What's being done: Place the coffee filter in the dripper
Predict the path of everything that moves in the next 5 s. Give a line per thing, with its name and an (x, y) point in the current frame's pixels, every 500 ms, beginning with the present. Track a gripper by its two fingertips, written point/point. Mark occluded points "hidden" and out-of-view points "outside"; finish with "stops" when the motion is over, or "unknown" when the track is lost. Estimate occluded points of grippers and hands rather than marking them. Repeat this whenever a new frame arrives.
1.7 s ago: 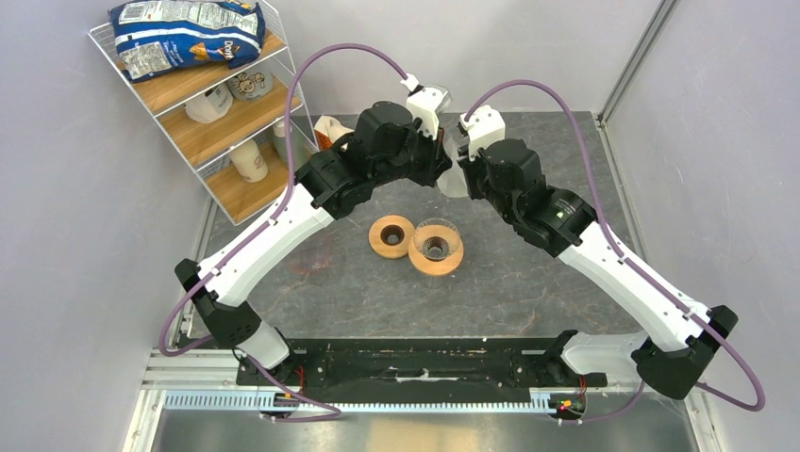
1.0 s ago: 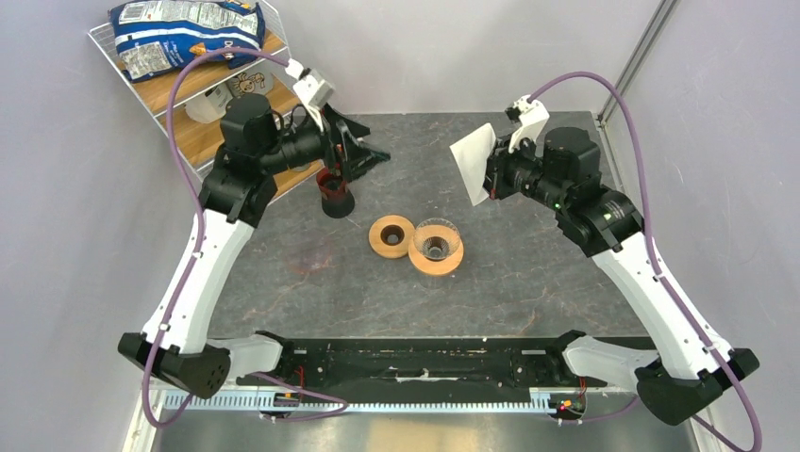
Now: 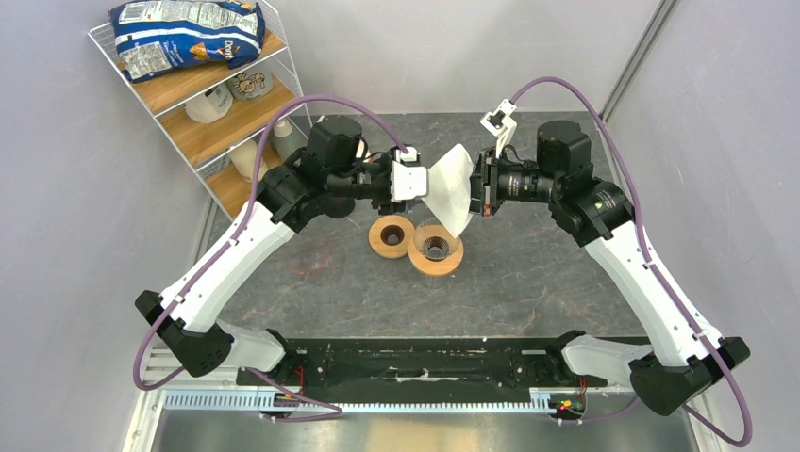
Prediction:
white paper coffee filter: (450, 189) (464, 173) (478, 157) (482, 145) (482, 145) (479, 147) (476, 147) (475, 145) (474, 144) (476, 152) (482, 160)
robot's left gripper: (424, 171)/(424, 200) (425, 177)/(425, 194) (391, 159)/(408, 187) (450, 155)/(470, 187) (454, 146)/(465, 159) (453, 139)/(464, 151) (453, 141)/(453, 141) (457, 146)/(457, 146) (464, 154)/(464, 154) (460, 155)/(460, 155) (442, 157)/(460, 183)
robot's right gripper: (441, 201)/(441, 201) (441, 201)/(441, 201) (466, 166)/(466, 166) (472, 152)/(472, 152) (465, 155)/(465, 155) (462, 156)/(462, 156) (473, 154)/(473, 154) (475, 152)/(478, 153) (467, 140)/(481, 141) (476, 146)/(479, 146) (485, 149)/(485, 149)

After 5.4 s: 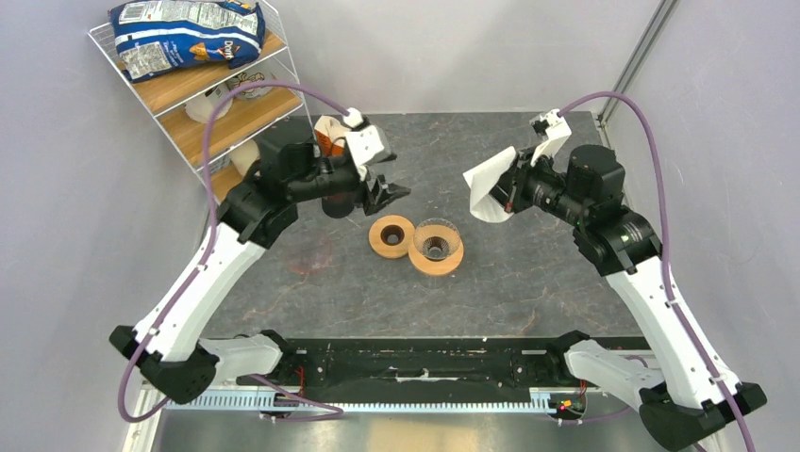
white paper coffee filter: (491, 186) (488, 207) (481, 212) (478, 206) (475, 213) (476, 214) (466, 217) (454, 211) (443, 204) (436, 220) (433, 234)
robot's left gripper: (398, 158)/(410, 190) (421, 193)/(421, 224) (450, 201)/(448, 234) (456, 199)/(455, 220) (448, 211)/(448, 217) (405, 180)/(414, 204) (385, 190)/(399, 202) (429, 196)/(442, 209) (437, 197)/(437, 197) (429, 208)/(429, 208) (428, 224)/(428, 224)
robot's right gripper: (482, 181)/(482, 181) (475, 205)/(475, 205) (464, 211)/(464, 211) (459, 211)/(459, 211) (458, 212)/(458, 212) (463, 212)/(463, 212) (457, 225)/(457, 225) (451, 208)/(451, 208) (452, 209)/(452, 209) (445, 220)/(458, 210) (443, 238)/(459, 226)

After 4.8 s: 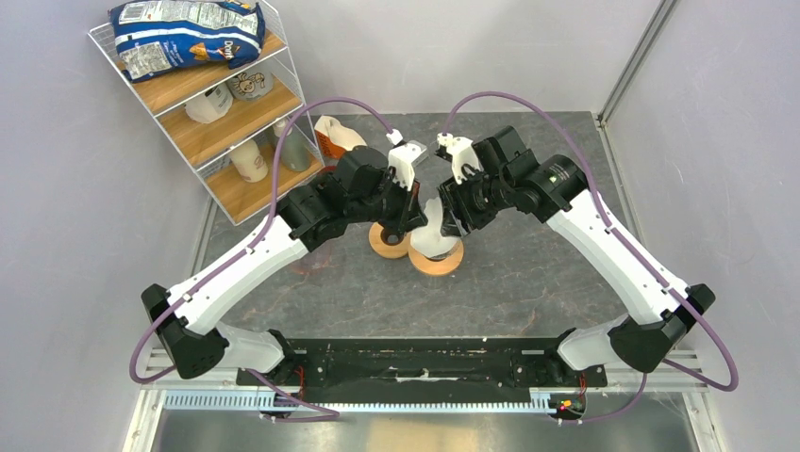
robot's left gripper: (427, 221)/(427, 221) (424, 225)/(428, 226) (421, 225)/(434, 230) (409, 213)/(423, 217) (364, 181)/(381, 179) (350, 172)/(366, 167) (354, 191)/(368, 186) stops
robot's right gripper: (443, 231)/(457, 221) (444, 238)/(464, 225) (443, 231)/(461, 213) (443, 224)/(445, 222) (436, 240)/(438, 238) (435, 248)/(437, 244) (436, 253)/(437, 250) (438, 258)/(439, 256) stops

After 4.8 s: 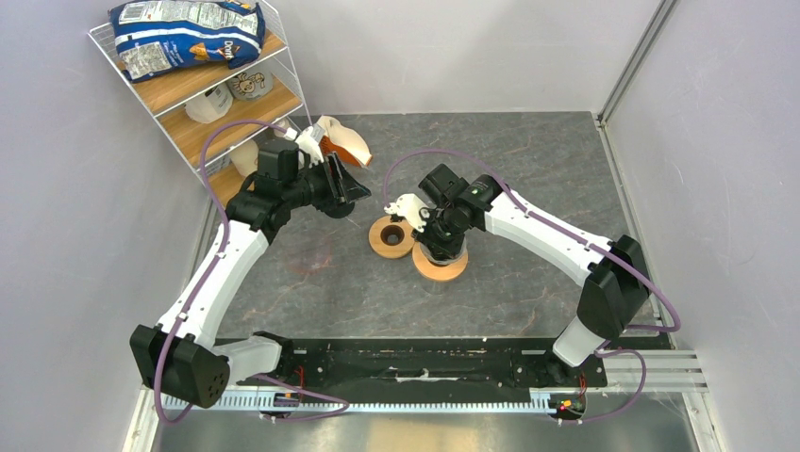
robot's left gripper: (357, 196)/(369, 192) (358, 196)/(369, 192) (358, 194)/(369, 190) (359, 193)/(371, 189) (366, 200)/(377, 197) (369, 207)/(380, 204) (382, 212)/(393, 211) (421, 232)/(423, 232) (428, 241)/(430, 242) (428, 232)/(435, 235) (395, 232)/(405, 242)
robot's right gripper: (438, 259)/(438, 258) (438, 259)/(439, 259) (440, 258)/(440, 257) (436, 252)/(438, 248) (439, 253)/(439, 253) (439, 253)/(440, 250) (445, 234)/(446, 230) (455, 233)/(456, 232) (453, 248)/(454, 247) (449, 244)/(451, 241) (452, 239)/(455, 233)

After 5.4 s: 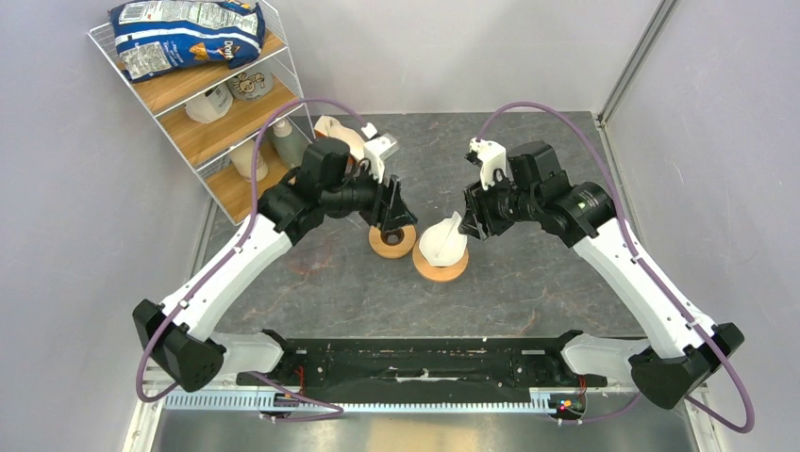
robot's left gripper: (404, 209)/(416, 220) (426, 227)/(439, 242) (428, 234)/(428, 234) (429, 231)/(429, 231) (435, 233)/(435, 233) (433, 221)/(433, 221) (435, 227)/(435, 227) (432, 232)/(432, 232) (430, 238)/(434, 242) (391, 214)/(411, 235) (377, 287)/(393, 299)
robot's right gripper: (460, 229)/(473, 220) (459, 233)/(469, 228) (460, 235)/(460, 235) (448, 240)/(465, 226) (453, 238)/(459, 229) (457, 235)/(457, 235) (455, 236)/(455, 236) (447, 244)/(455, 236) (443, 245)/(463, 227) (450, 234)/(475, 215) (471, 218)/(499, 206)

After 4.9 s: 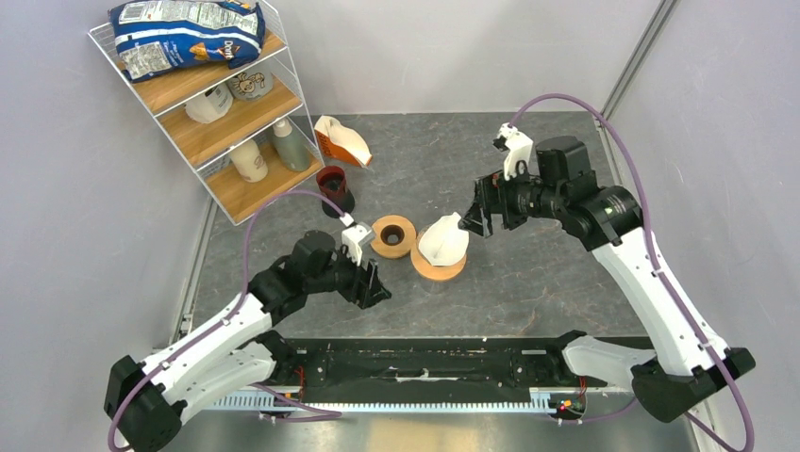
white paper coffee filter: (442, 241) (444, 239) (450, 234) (457, 229) (479, 213) (507, 192) (531, 172) stops
glass dripper with wooden collar: (439, 252) (439, 252) (445, 247) (452, 242) (471, 227) (498, 207) (521, 189) stops
robot's left gripper: (375, 280)/(390, 293) (397, 278)/(410, 286) (418, 273)/(427, 279) (430, 264)/(438, 269) (451, 251)/(459, 255) (475, 231)/(483, 235) (497, 213)/(505, 216) (475, 224)/(488, 228) (381, 170)/(400, 179) (308, 189)/(329, 190) (304, 169)/(333, 170)
robot's right gripper: (461, 223)/(488, 209) (480, 218)/(510, 209) (483, 219)/(513, 211) (486, 219)/(516, 212) (509, 191)/(542, 190) (530, 184)/(564, 187) (541, 187)/(573, 191) (536, 186)/(567, 188) (499, 187)/(524, 178) (444, 205)/(466, 188) (452, 205)/(476, 187)

